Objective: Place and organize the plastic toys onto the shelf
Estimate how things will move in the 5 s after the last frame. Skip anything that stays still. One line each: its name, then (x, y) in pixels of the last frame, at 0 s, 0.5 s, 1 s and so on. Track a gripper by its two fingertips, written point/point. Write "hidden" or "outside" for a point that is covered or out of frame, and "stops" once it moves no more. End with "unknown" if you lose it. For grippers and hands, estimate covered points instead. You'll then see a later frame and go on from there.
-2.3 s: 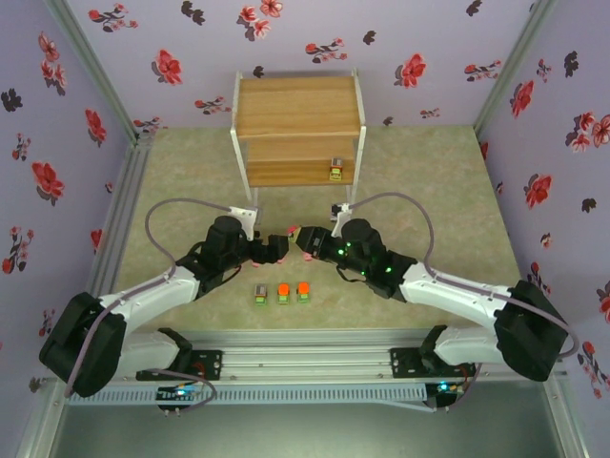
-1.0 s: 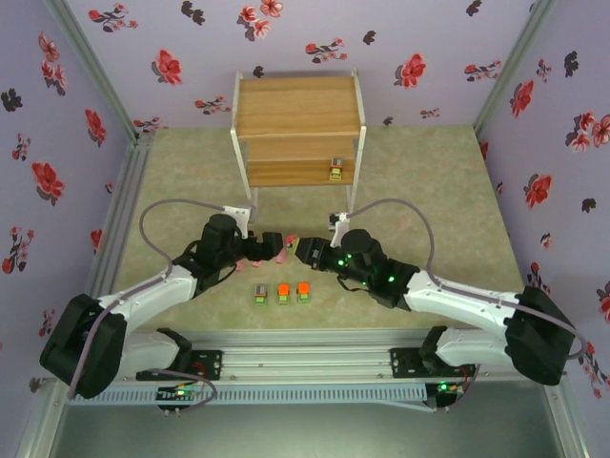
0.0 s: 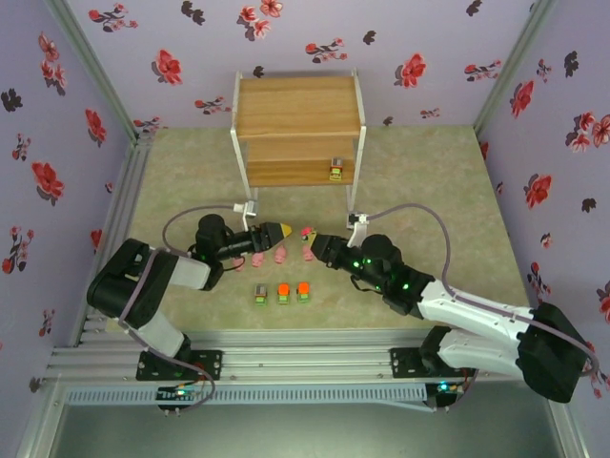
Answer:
green toy truck with pink top: (308, 235) (309, 231) (304, 227) (303, 227) (302, 227) (300, 226) (299, 226) (299, 225) (300, 226) (305, 229) (307, 231)
robot's left gripper: (286, 233)/(291, 230) (296, 234)/(298, 232) (299, 234)/(301, 232) (299, 232)/(300, 231) (297, 231)/(298, 229) (296, 229)/(297, 228) (296, 229)/(297, 228) (296, 229)/(296, 228) (297, 230)/(297, 229) (302, 232)/(302, 232) (307, 235)/(307, 235)
robot's right gripper: (315, 237)/(315, 237) (315, 234)/(315, 234) (309, 229)/(310, 230) (309, 229)/(309, 230) (305, 230)/(306, 231) (305, 231)/(305, 231) (302, 231)/(303, 231) (302, 231)/(303, 232) (315, 225)/(319, 227) (316, 226)/(323, 228) (312, 232)/(318, 233)

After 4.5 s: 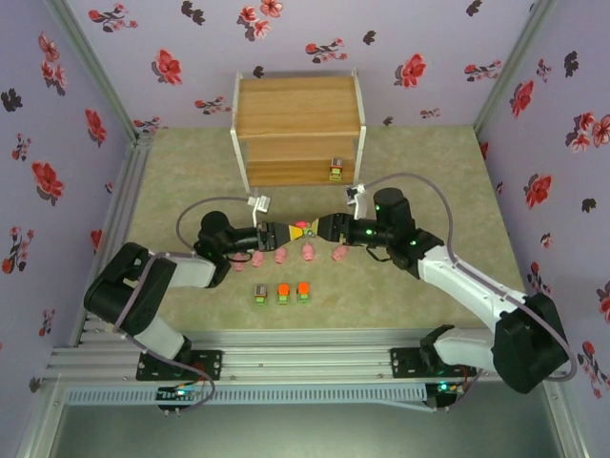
green toy truck with pink top: (305, 229) (307, 231) (309, 233) (310, 233) (312, 235) (323, 223) (327, 209) (330, 189) (319, 174) (314, 169) (316, 169)
robot's left gripper: (302, 232)/(302, 232) (307, 236)/(307, 235) (309, 237)/(309, 236) (309, 237)/(309, 236) (308, 236)/(308, 235) (292, 227)/(294, 225) (272, 228)/(282, 228) (255, 229)/(269, 228) (253, 230)/(267, 228) stops
robot's right gripper: (316, 226)/(323, 228) (312, 232)/(318, 233) (313, 232)/(315, 233) (314, 233)/(314, 233) (315, 236)/(315, 236) (330, 224)/(330, 224) (331, 210)/(331, 210) (336, 190)/(336, 190) (320, 179)/(320, 179) (312, 171)/(312, 171) (319, 165)/(319, 165)

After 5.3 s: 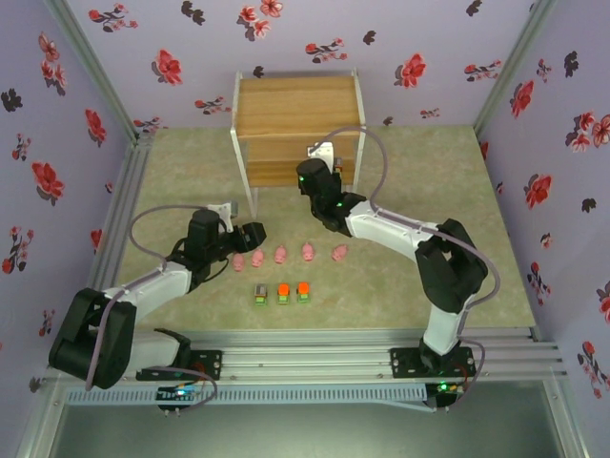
robot's left gripper: (251, 231)/(265, 228) (250, 231)/(264, 228) (250, 231)/(264, 228) (250, 231)/(264, 228) (250, 231)/(263, 227) (242, 229)/(258, 226) (235, 232)/(258, 229) (232, 234)/(256, 231) stops
robot's right gripper: (318, 166)/(318, 166) (318, 167)/(319, 167) (317, 170)/(321, 170) (317, 168)/(323, 167) (313, 165)/(320, 165) (325, 197)/(336, 196) (313, 240)/(330, 238) (304, 269)/(323, 267) (300, 282)/(316, 281) (301, 288)/(312, 288) (302, 292)/(309, 291)

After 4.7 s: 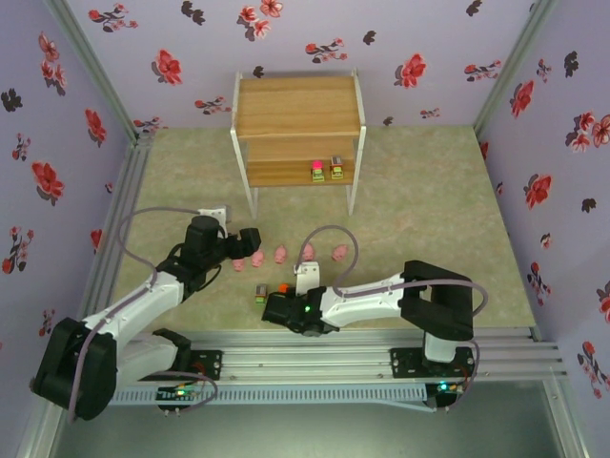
robot's right gripper: (302, 290)/(311, 290) (303, 292)/(308, 292) (303, 293)/(306, 293) (303, 296)/(307, 295) (303, 296)/(307, 296) (308, 295)/(308, 295) (315, 260)/(315, 260) (307, 204)/(307, 204) (300, 176)/(300, 176) (300, 171)/(300, 171) (302, 172)/(302, 172)

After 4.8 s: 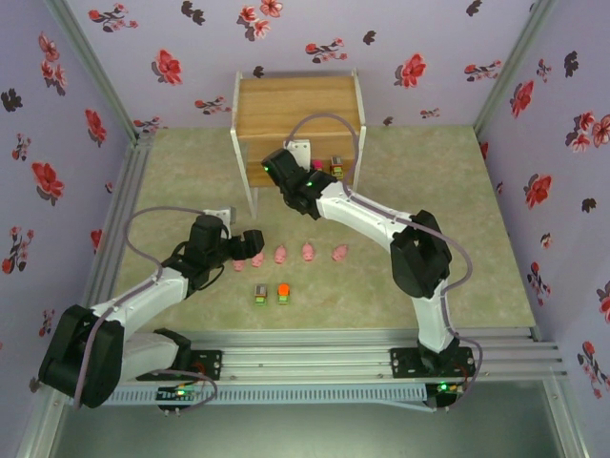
robot's left gripper: (237, 238)/(260, 235) (237, 238)/(260, 235) (237, 238)/(260, 235) (237, 238)/(260, 235) (237, 238)/(260, 235) (237, 237)/(260, 235) (236, 237)/(260, 234) (232, 242)/(256, 240) (221, 271)/(246, 269) stops
robot's right gripper: (302, 171)/(302, 171) (301, 171)/(303, 171) (300, 171)/(304, 171) (299, 169)/(305, 169) (300, 179)/(307, 179) (298, 221)/(304, 220) (288, 268)/(299, 267) (282, 296)/(293, 295) (282, 302)/(293, 301) (283, 298)/(292, 298) (282, 297)/(287, 296)

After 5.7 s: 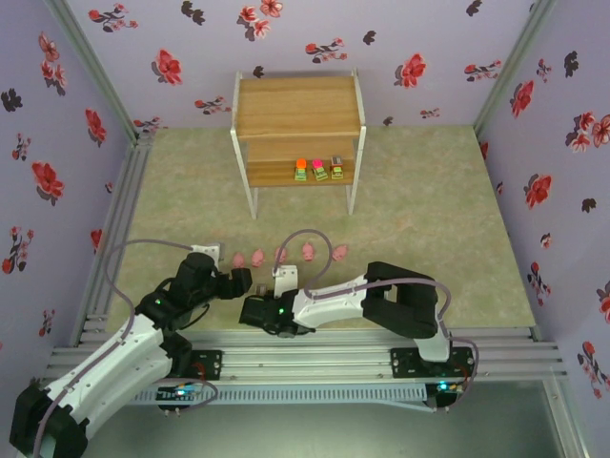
robot's right gripper: (285, 292)/(289, 292) (287, 291)/(288, 291) (292, 288)/(292, 288) (292, 251)/(292, 251) (285, 198)/(285, 198) (281, 176)/(281, 176) (280, 172)/(280, 172) (281, 171)/(281, 171) (283, 170)/(283, 170) stops

